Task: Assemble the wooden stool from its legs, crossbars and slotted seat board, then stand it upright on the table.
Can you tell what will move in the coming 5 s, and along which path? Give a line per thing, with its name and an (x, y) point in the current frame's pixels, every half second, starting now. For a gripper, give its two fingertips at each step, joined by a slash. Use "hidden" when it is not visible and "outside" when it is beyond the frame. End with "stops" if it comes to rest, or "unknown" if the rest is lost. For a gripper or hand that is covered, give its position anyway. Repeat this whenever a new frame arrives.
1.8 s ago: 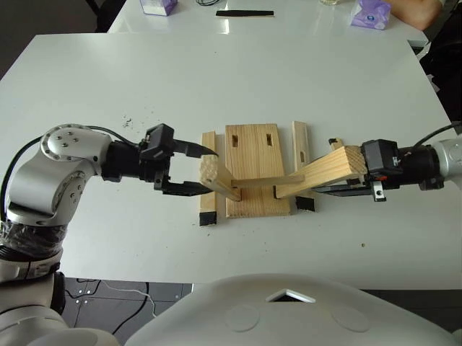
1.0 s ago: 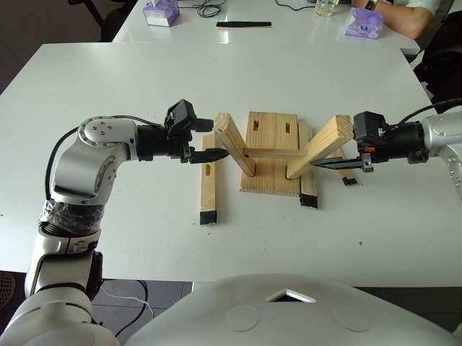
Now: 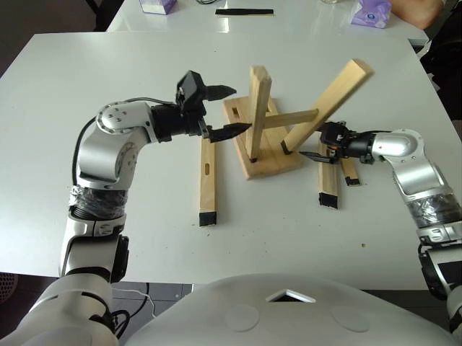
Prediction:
wooden stool seat with two legs and crossbar: (283, 124) (281, 128) (275, 133) (275, 133) (271, 132) (269, 131) (270, 131) (270, 132) (269, 134) (269, 132) (274, 142)
slotted wooden leg with black tape: (208, 179) (208, 179) (208, 179) (208, 179) (208, 179) (208, 179) (208, 179) (208, 179) (193, 179) (189, 179) (188, 179)
pale slotted wooden leg with black tape: (328, 165) (328, 165) (328, 165) (328, 165) (328, 165) (328, 165) (328, 165) (328, 165) (346, 170) stops
short wooden crossbar with taped ends: (346, 161) (346, 161) (346, 161) (346, 161) (346, 161) (346, 161) (346, 161) hidden (360, 164) (368, 165) (370, 166)
left gripper: (237, 91)/(252, 125) (221, 109)/(235, 138) (215, 106)/(228, 136) (204, 45)/(230, 64) (208, 41)/(237, 60) (205, 77)/(232, 97) (191, 114)/(217, 131) (199, 119)/(221, 141) (179, 119)/(199, 143) (196, 82)/(218, 113) (241, 99)/(261, 133)
right gripper: (305, 126)/(299, 152) (302, 133)/(293, 160) (310, 133)/(300, 159) (349, 38)/(331, 45) (327, 8)/(301, 24) (318, 47)/(290, 66) (344, 102)/(320, 109) (336, 130)/(313, 138) (360, 138)/(336, 146) (346, 127)/(322, 140) (318, 156)/(302, 176)

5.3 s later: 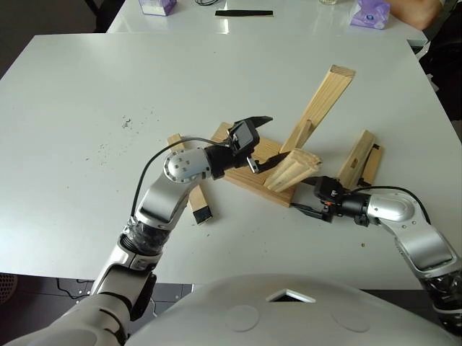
wooden stool seat with two legs and crossbar: (277, 149) (273, 149) (267, 147) (263, 137) (264, 133) (264, 139) (269, 140) stops
left gripper: (273, 118)/(291, 151) (262, 105)/(278, 134) (249, 94)/(262, 121) (234, 104)/(244, 132) (221, 121)/(232, 148) (219, 131)/(232, 157) (222, 138)/(236, 165) (219, 136)/(233, 162) (214, 142)/(231, 166) (211, 150)/(230, 172) (212, 151)/(232, 173)
right gripper: (300, 180)/(289, 204) (286, 198)/(279, 224) (274, 206)/(270, 232) (284, 175)/(274, 197) (297, 150)/(283, 168) (305, 148)/(291, 167) (309, 141)/(294, 160) (323, 126)/(303, 144) (340, 150)/(316, 161) (355, 177)/(326, 182) (356, 179)/(325, 184)

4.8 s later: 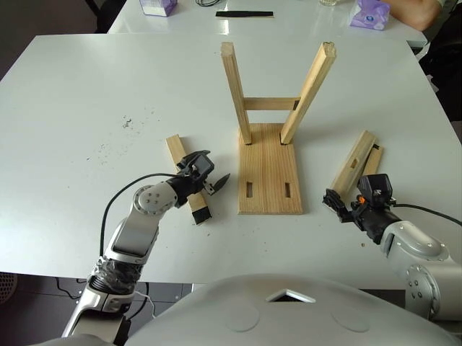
short wooden crossbar with taped ends: (370, 166) (370, 166) (370, 166) (371, 167) (371, 167) (388, 154) (429, 118) (323, 36) (297, 70) (279, 96) (269, 112)
left gripper: (211, 151)/(230, 173) (214, 151)/(234, 173) (216, 151)/(235, 174) (218, 150)/(236, 173) (219, 149)/(237, 172) (219, 137)/(239, 159) (215, 109)/(241, 130) (258, 32)/(284, 67) (282, 70)/(303, 108) (295, 81)/(308, 110) (294, 92)/(299, 110)
right gripper: (358, 182)/(326, 189) (352, 175)/(322, 177) (388, 159)/(354, 159) (385, 164)/(356, 163) (383, 169)/(358, 167) (398, 159)/(377, 157) (437, 127)/(420, 124) (346, 54)/(334, 72) (321, 84)/(315, 105) (304, 104)/(299, 126) (293, 116)/(287, 139)

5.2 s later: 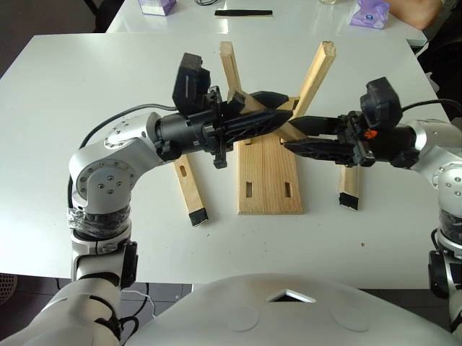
slotted wooden leg with black tape: (188, 180) (188, 180) (188, 180) (184, 185) (193, 178) (197, 182) (201, 185) (204, 188) stops
short wooden crossbar with taped ends: (266, 118) (207, 134) (165, 151) (165, 164) (178, 158) (181, 161) (185, 164) (188, 167) stops
left gripper: (289, 97)/(293, 113) (226, 121)/(230, 134) (178, 143)/(181, 154) (180, 157)/(183, 169) (192, 150)/(196, 161) (198, 153)/(203, 167) (203, 157)/(211, 173) (210, 157)/(218, 176) (218, 145)/(227, 165) (226, 133)/(235, 154) (232, 135)/(241, 156)
right gripper: (289, 121)/(283, 145) (296, 130)/(287, 149) (299, 138)/(289, 155) (299, 144)/(289, 161) (292, 149)/(283, 166) (291, 151)/(282, 168) (289, 154)/(280, 170) (287, 156)/(279, 172) (286, 159)/(277, 175) stops

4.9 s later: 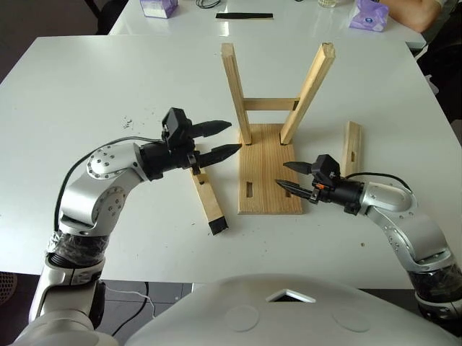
slotted wooden leg with black tape: (204, 188) (204, 188) (198, 182) (188, 171) (180, 163) (187, 159) (189, 143) (243, 94) (300, 69) (330, 87) (346, 98)
short wooden crossbar with taped ends: (191, 167) (191, 167) (186, 160) (179, 149) (171, 139) (177, 139) (174, 121) (181, 61) (197, 35) (213, 60) (235, 78)
left gripper: (232, 124)/(242, 146) (230, 177)/(237, 198) (212, 189)/(221, 208) (183, 174)/(199, 190) (167, 164)/(187, 177) (171, 161)/(189, 171) (173, 150)/(189, 157) (206, 117)/(223, 135) (237, 105)/(254, 134) (249, 123)/(264, 154) (247, 128)/(260, 157)
right gripper: (283, 164)/(274, 180) (295, 147)/(285, 162) (303, 142)/(293, 156) (308, 144)/(298, 158) (311, 145)/(300, 159) (306, 146)/(295, 159) (307, 137)/(295, 150) (302, 102)/(295, 133) (291, 79)/(289, 124) (281, 89)/(278, 131) (295, 107)/(290, 143)

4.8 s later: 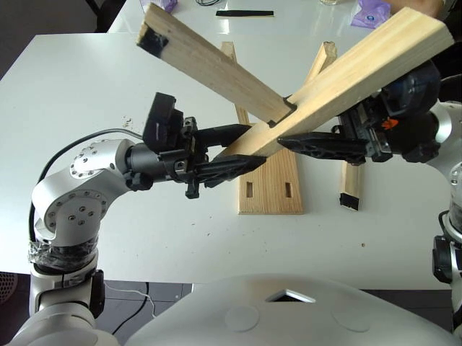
wooden stool seat with two legs and crossbar: (272, 140) (272, 140) (272, 140) (273, 141) (269, 145) (267, 148) (267, 147) (266, 147) (268, 145) (274, 137) (277, 130)
slotted wooden leg with black tape: (336, 90) (359, 109) (372, 131) (346, 163) (330, 180) (326, 184) (326, 183) (326, 183) (328, 179) (334, 166) (331, 160)
pale slotted wooden leg with black tape: (351, 165) (351, 165) (351, 165) (351, 165) (351, 165) (351, 165) (352, 165) (353, 165) (352, 163) (355, 137) (397, 61)
short wooden crossbar with taped ends: (215, 66) (264, 95) (300, 125) (283, 161) (273, 183) (271, 188) (271, 187) (271, 187) (273, 184) (281, 171) (279, 161)
left gripper: (254, 127)/(267, 159) (237, 130)/(249, 154) (223, 133)/(233, 151) (220, 135)/(231, 153) (219, 135)/(230, 152) (218, 142)/(230, 159) (218, 155)/(230, 171) (217, 167)/(230, 183) (226, 198)/(238, 215) (228, 180)/(240, 197) (195, 120)/(209, 136)
right gripper: (283, 100)/(276, 140) (314, 117)/(310, 147) (336, 135)/(333, 157) (318, 159)/(317, 183) (305, 174)/(306, 199) (314, 179)/(310, 199) (336, 181)/(323, 195) (357, 183)/(336, 191) (363, 183)/(340, 189) (372, 159)/(349, 164) (415, 98)/(386, 99)

